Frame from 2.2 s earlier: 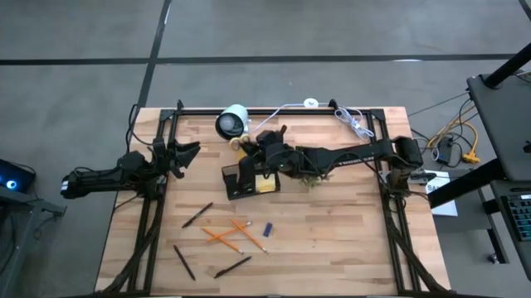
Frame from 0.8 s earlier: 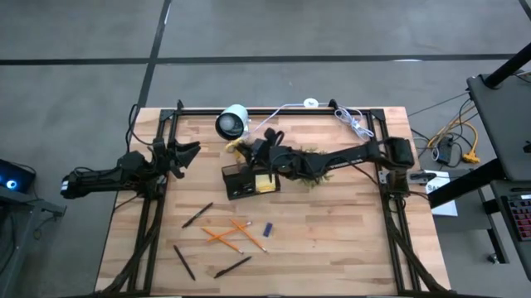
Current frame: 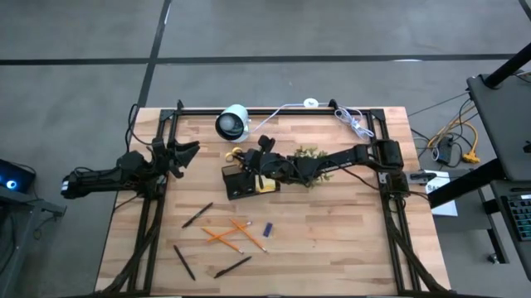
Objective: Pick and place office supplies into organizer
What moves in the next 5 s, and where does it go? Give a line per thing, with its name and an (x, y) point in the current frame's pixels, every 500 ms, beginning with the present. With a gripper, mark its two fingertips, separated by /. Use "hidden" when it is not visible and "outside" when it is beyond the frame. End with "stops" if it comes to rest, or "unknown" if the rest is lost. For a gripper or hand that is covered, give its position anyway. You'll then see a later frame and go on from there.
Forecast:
yellow-handled scissors: (237, 161) (238, 162) (239, 163) (234, 166) (227, 175) stops
robot's left gripper: (198, 143)/(198, 147) (198, 143)/(198, 147) (198, 143)/(198, 147) (198, 143)/(198, 147) (198, 143)/(198, 147) (198, 144)/(198, 147) (198, 145)/(198, 149) (198, 145)/(198, 148) (193, 138)/(192, 141) (205, 124)/(206, 130) (227, 133)/(228, 140)
robot's right gripper: (235, 154)/(235, 154) (236, 155)/(236, 155) (237, 157)/(239, 154) (236, 158)/(238, 154) (234, 160)/(237, 156) (244, 166)/(246, 161) (267, 183)/(268, 178) (297, 169)/(298, 166) (323, 159)/(324, 157) (334, 158)/(334, 157) (338, 156)/(338, 156)

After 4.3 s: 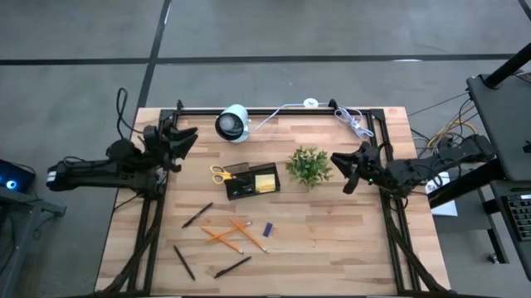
robot's left gripper: (199, 129)/(199, 134) (219, 126)/(221, 133) (241, 150)/(241, 157) (257, 178)/(256, 186) (259, 213)/(257, 220) (252, 233)/(249, 240) (252, 232)/(249, 238) stops
robot's right gripper: (330, 156)/(331, 154) (336, 162)/(336, 161) (338, 155)/(339, 155) (344, 146)/(344, 146) stops

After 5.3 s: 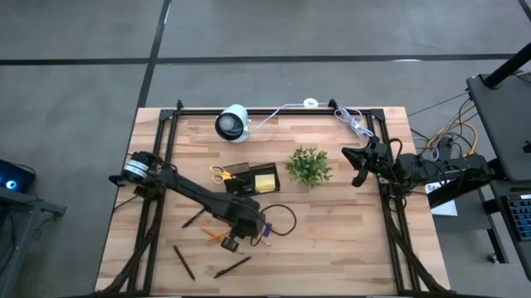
orange pencil: (251, 230) (255, 208) (258, 185) (252, 159) (243, 151) (240, 147) (243, 150) (246, 154) (244, 167) (241, 174) (241, 174)
robot's left gripper: (250, 234)/(250, 234) (258, 222)/(258, 222) (267, 188)/(267, 188) (250, 159)/(251, 159) (242, 150)/(243, 150) (240, 147)/(240, 147) (244, 152)/(244, 152) (246, 155)/(246, 155) (245, 153)/(247, 156) (249, 151)/(250, 155) (250, 173)/(249, 175)

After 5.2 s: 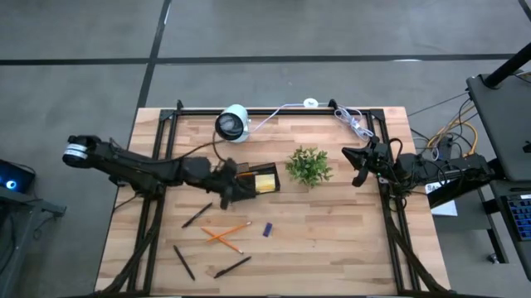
orange pencil: (229, 232) (229, 232) (229, 232) (229, 232) (229, 232) (229, 232) (229, 232) (229, 231) (229, 231) (231, 226) (240, 206)
robot's left gripper: (253, 192)/(252, 195) (243, 215)/(244, 218) (234, 238)/(236, 240) (220, 232)/(223, 235) (226, 223)/(229, 226) (228, 224)/(233, 231) (227, 228)/(232, 235) (227, 229)/(231, 237) (228, 231)/(228, 232) (226, 232)/(226, 233) (240, 224)/(240, 224)

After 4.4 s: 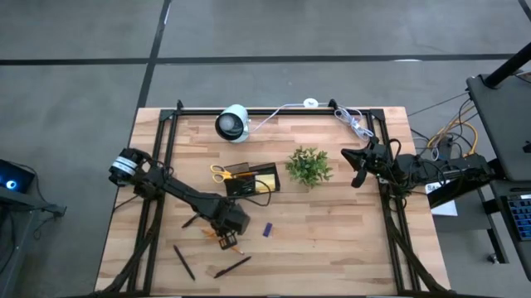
orange pencil: (229, 230) (238, 210) (248, 189) (252, 171) (251, 165) (248, 162) (243, 168) (241, 172) hidden hidden (241, 172)
robot's left gripper: (227, 232)/(227, 232) (234, 228)/(234, 228) (260, 195)/(260, 196) (255, 164)/(255, 164) (251, 158)/(252, 158) (247, 161)/(247, 162) (245, 162)/(246, 163) (248, 161)/(250, 163) (254, 172)/(255, 174) (267, 183)/(266, 187) (268, 213)/(268, 217)

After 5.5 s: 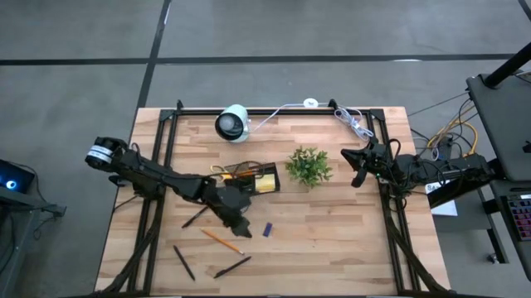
robot's left gripper: (248, 233)/(250, 236) (227, 243)/(226, 248) (224, 240)/(222, 246) (228, 243)/(226, 249) (230, 244)/(228, 252) (231, 242)/(228, 251) (231, 243)/(228, 250) (229, 246)/(229, 247) (230, 248)/(230, 248) (235, 238)/(235, 238) (247, 205)/(247, 206)

